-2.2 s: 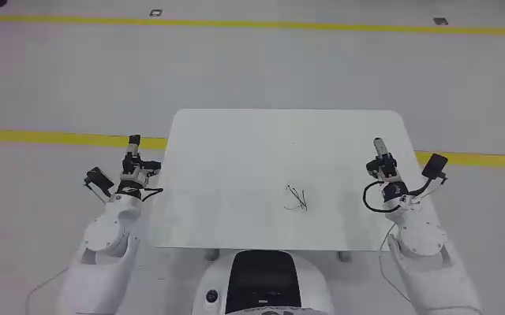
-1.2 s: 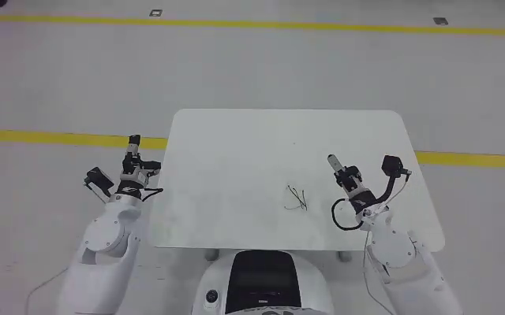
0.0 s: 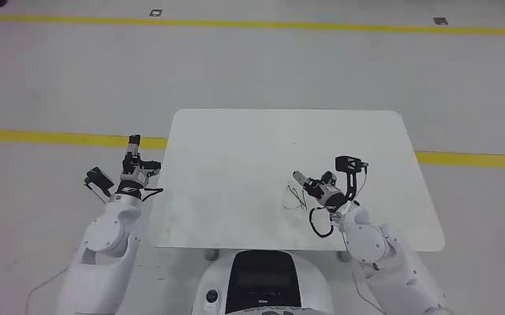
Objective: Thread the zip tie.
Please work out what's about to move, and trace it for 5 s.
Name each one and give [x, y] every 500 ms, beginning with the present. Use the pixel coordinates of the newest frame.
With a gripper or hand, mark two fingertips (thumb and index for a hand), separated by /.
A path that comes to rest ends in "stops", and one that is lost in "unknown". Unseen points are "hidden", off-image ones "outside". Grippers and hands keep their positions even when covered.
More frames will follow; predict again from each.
robot's right gripper: [291, 173]/[323, 177] [272, 187]/[310, 184] [270, 191]/[309, 185] [273, 192]/[315, 178] [277, 189]/[320, 176] [270, 187]/[311, 176] [273, 193]/[312, 180] [270, 195]/[309, 181] [268, 201]/[302, 182] stops

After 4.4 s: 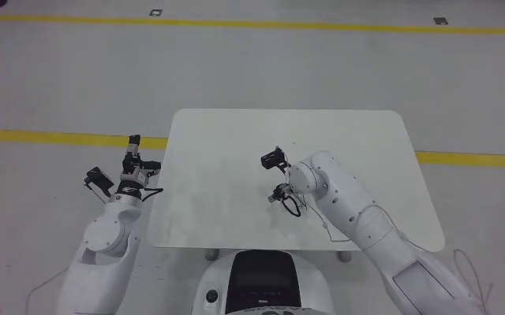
robot's right gripper: [267, 201]/[300, 183] [268, 203]/[302, 184] [269, 204]/[303, 184] [269, 204]/[303, 184] [270, 207]/[303, 185] [278, 199]/[299, 187] [283, 195]/[298, 188] [287, 196]/[297, 191] stops

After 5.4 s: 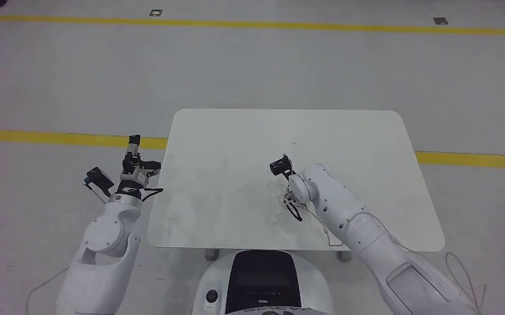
black zip tie: [296, 195] [294, 196] [293, 196] [291, 193] [290, 191] [289, 188] [288, 187] [287, 186] [286, 184] [285, 182] [284, 179]
robot's right gripper: [289, 197]/[297, 193] [291, 196]/[293, 195] [291, 194]/[291, 194] [291, 194]/[292, 194] [289, 190]/[289, 190] [288, 187]/[288, 187] [288, 187]/[288, 187] [286, 183]/[287, 183] [287, 180]/[287, 180] [285, 179]/[285, 179] [283, 175]/[283, 175]

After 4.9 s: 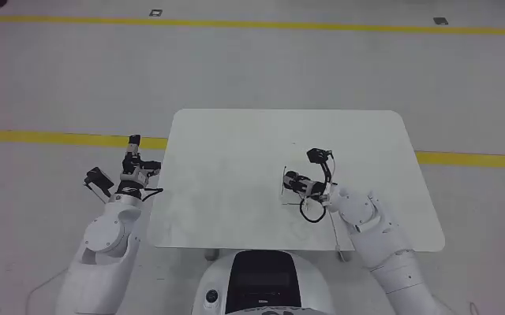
black zip tie: [283, 180] [287, 173] [291, 166] [295, 161] [290, 160] [285, 161] [280, 163] [277, 167] [274, 170] [269, 172] [266, 173]
robot's left gripper: [153, 163]/[134, 136] [153, 163]/[134, 136] [165, 163]/[153, 137] [180, 166]/[174, 141] [214, 178]/[217, 153] [222, 181]/[228, 159] [233, 181]/[240, 161] [240, 185]/[250, 169] [244, 182]/[254, 168] [251, 185]/[262, 173] [251, 185]/[262, 173]
robot's right gripper: [282, 177]/[282, 177] [288, 171]/[288, 171] [293, 160]/[293, 160] [295, 157]/[295, 157] [291, 156]/[291, 156] [286, 157]/[286, 158] [280, 160]/[280, 160] [279, 164]/[279, 164] [276, 167]/[276, 167] [270, 169]/[270, 169] [268, 170]/[268, 170]

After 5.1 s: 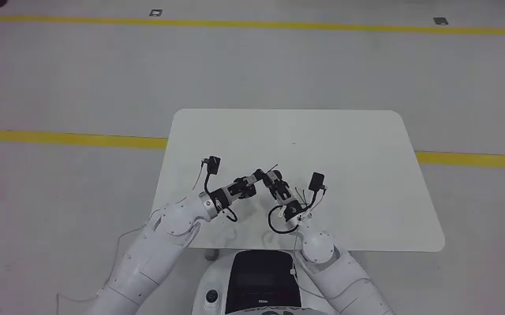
black zip tie: [266, 173] [268, 172] [268, 173] [267, 174] [266, 175] [263, 175] [260, 175] [258, 177] [257, 181] [254, 188] [252, 196]
robot's left gripper: [251, 185]/[262, 173] [251, 186]/[260, 173] [252, 187]/[258, 173] [257, 183]/[260, 176] [258, 181]/[260, 177] [260, 180]/[260, 179] [258, 180]/[258, 180] [254, 179]/[254, 179] [256, 183]/[256, 183] [245, 195]/[245, 195] [244, 202]/[244, 202]
robot's right gripper: [268, 170]/[268, 170] [270, 170]/[270, 170] [272, 169]/[272, 169] [269, 171]/[269, 171] [268, 171]/[268, 172] [268, 172]/[268, 172] [269, 169]/[270, 174] [280, 165]/[282, 181] [282, 164]/[282, 180] [277, 167]/[274, 184] [276, 173]/[269, 194]

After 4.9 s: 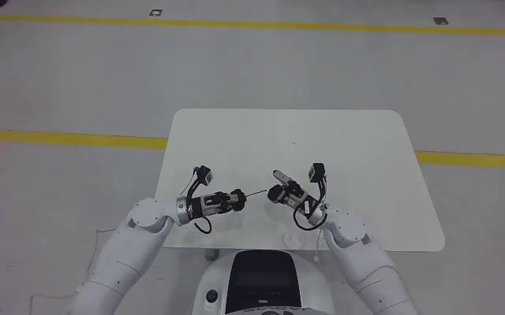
black zip tie: [252, 195] [249, 202] [245, 206] stops
robot's left gripper: [245, 198]/[245, 197] [237, 207]/[237, 207] [237, 208]/[237, 207] [235, 210]/[235, 210] [235, 210]/[234, 210] [235, 210]/[235, 210] [235, 210]/[235, 210] [235, 210]/[235, 210] [235, 210]/[235, 210] [235, 210]/[235, 210] [237, 217]/[231, 204]
robot's right gripper: [276, 170]/[270, 191] [270, 178]/[264, 201] [271, 181]/[264, 203] [275, 186]/[266, 209] [276, 192]/[263, 213] [269, 194]/[261, 208] [263, 200]/[260, 206] [260, 202]/[259, 204] [259, 203]/[257, 206] [258, 205]/[258, 205] [260, 202]/[260, 202]

